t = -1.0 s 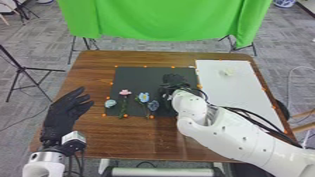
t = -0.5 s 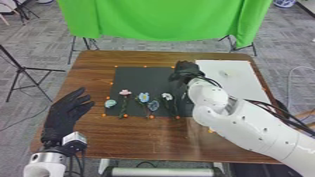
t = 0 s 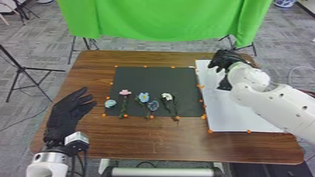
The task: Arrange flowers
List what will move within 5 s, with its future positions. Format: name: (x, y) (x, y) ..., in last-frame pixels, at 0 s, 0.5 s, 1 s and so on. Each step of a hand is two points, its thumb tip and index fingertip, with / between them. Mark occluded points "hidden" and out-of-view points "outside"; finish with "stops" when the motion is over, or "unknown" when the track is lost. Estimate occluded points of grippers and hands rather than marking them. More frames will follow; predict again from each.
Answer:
large white flower: hidden hidden hidden hidden hidden (195, 81) (186, 98) (184, 101) (183, 103) stops
right hand: (217, 72)/(208, 67) (228, 73)/(221, 73) (226, 81)/(220, 81) (225, 83)/(223, 79) (216, 83)/(212, 76) (197, 92)/(192, 85) (188, 105)/(185, 100) (187, 107)/(184, 100) (186, 108)/(184, 99) (186, 107)/(183, 97) (197, 97)/(194, 82)

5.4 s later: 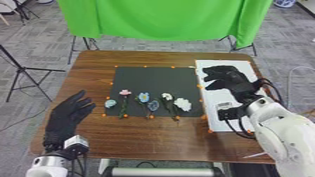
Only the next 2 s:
right hand: (205, 88)/(203, 70) (216, 99)/(220, 91) (212, 101)/(214, 93) (210, 102)/(212, 93) (209, 102)/(210, 93)

